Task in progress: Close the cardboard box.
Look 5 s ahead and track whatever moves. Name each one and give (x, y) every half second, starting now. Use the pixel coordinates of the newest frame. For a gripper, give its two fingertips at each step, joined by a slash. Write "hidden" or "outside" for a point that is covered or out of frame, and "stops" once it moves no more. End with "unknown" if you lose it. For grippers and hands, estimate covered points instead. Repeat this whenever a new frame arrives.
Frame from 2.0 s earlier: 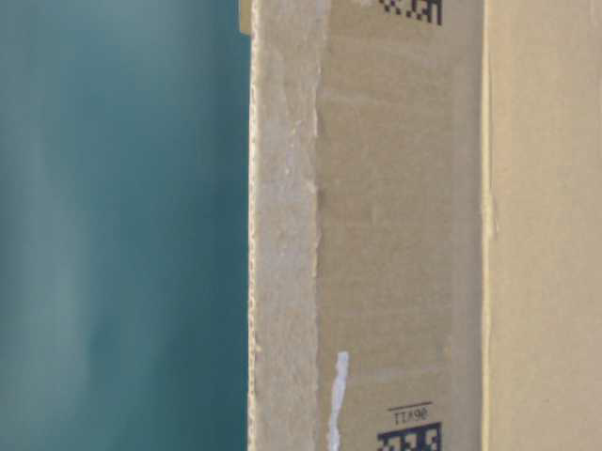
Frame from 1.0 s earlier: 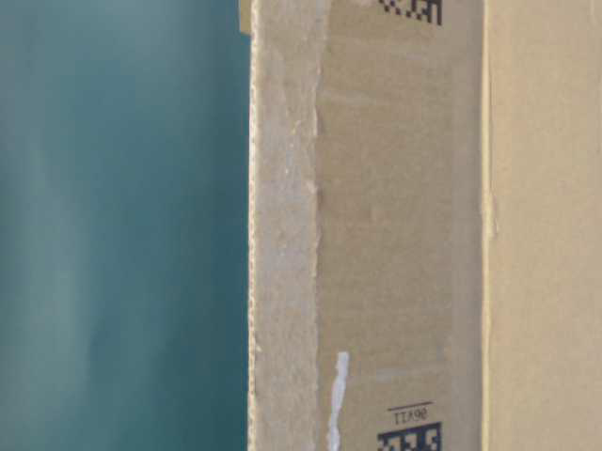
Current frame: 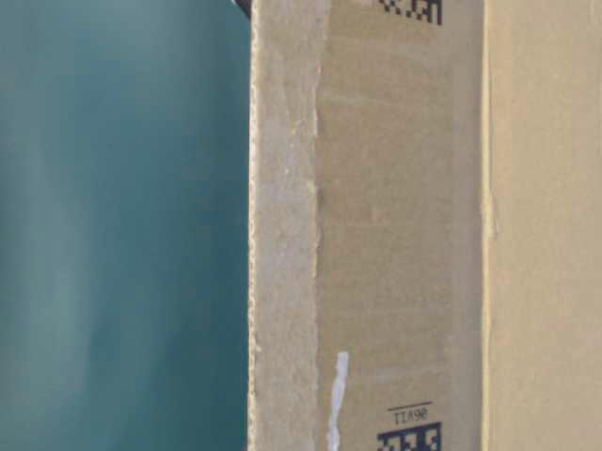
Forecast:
left gripper: outside outside outside (350, 294)/(345, 293) (358, 238)/(353, 236) (367, 182)/(360, 180) (371, 159)/(363, 157) stops
right gripper: (301, 56)/(297, 58) (327, 80)/(323, 82) (353, 103)/(348, 106) (369, 117)/(363, 120) outside outside outside outside outside outside outside

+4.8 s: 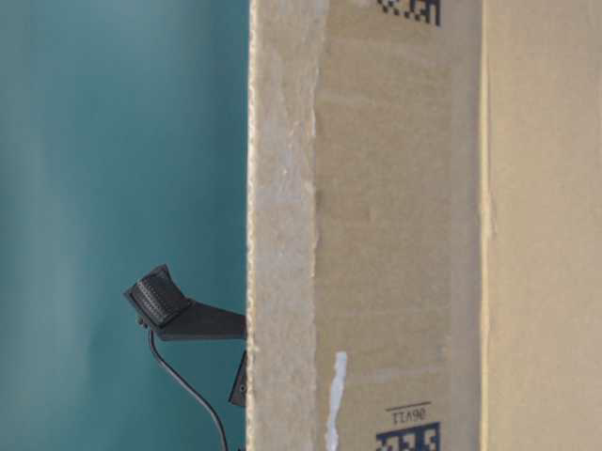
cardboard box: (425, 225) (434, 225) (466, 225) (467, 225) (456, 225) (453, 225) (453, 225) (453, 225) (438, 227) (445, 227) (470, 226)
left gripper: (371, 160)/(363, 158) (371, 160)/(363, 158) (371, 160)/(363, 158) (375, 163)/(368, 160) (255, 171)/(247, 168) (252, 195)/(247, 190) (293, 227)/(291, 222) (301, 237)/(299, 232) (273, 233)/(270, 228) (294, 256)/(291, 249) (351, 276)/(346, 270)
right gripper: outside (345, 38)/(334, 40) (408, 52)/(397, 56) (427, 62)/(416, 66) (431, 65)/(420, 68) stops

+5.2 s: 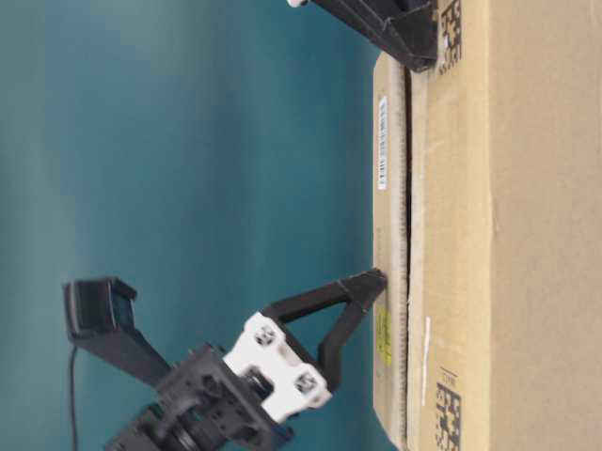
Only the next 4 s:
left gripper: (385, 279)/(380, 272) (390, 286)/(384, 279) (391, 284)/(386, 277) (395, 284)/(389, 277) (394, 295)/(384, 288) (355, 349)/(342, 343) (386, 374)/(373, 369) (407, 374)/(394, 369) (407, 374)/(395, 369)
right gripper: (430, 67)/(418, 71) (415, 76)/(404, 80) (393, 91)/(382, 96) (399, 85)/(388, 89) (403, 81)/(391, 86) stops

